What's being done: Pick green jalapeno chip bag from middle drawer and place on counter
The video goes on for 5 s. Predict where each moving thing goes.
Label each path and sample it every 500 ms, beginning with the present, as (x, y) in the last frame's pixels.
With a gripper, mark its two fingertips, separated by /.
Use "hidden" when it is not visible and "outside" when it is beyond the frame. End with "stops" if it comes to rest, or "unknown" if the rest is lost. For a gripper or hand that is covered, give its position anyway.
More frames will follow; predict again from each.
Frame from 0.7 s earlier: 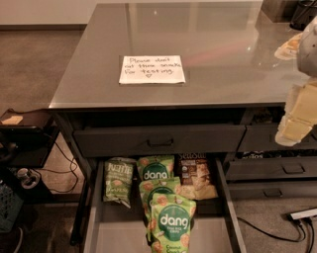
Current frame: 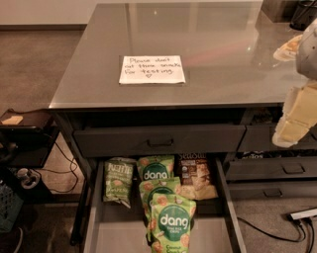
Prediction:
robot gripper: (275, 55)/(279, 143) (254, 75)/(248, 161) (219, 99)/(208, 182) (180, 124)/(167, 200) (166, 131)/(155, 204) (162, 138)/(160, 205) (152, 148)/(154, 209) (140, 159)/(143, 214) (137, 163)/(139, 216) (135, 163)/(135, 216) (123, 165)/(123, 215)

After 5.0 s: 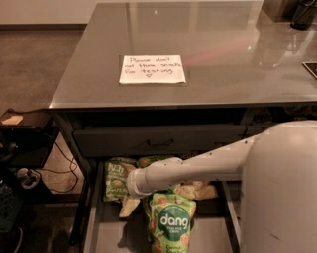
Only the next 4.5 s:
robot gripper: (123, 165)/(123, 215) (116, 165)/(114, 215) (117, 165)/(114, 212) (121, 164)/(118, 208) (121, 164)/(119, 208) (120, 165)/(119, 207) (120, 170)/(118, 202) (119, 174)/(118, 198) (120, 177)/(119, 197) (122, 179)/(121, 197)

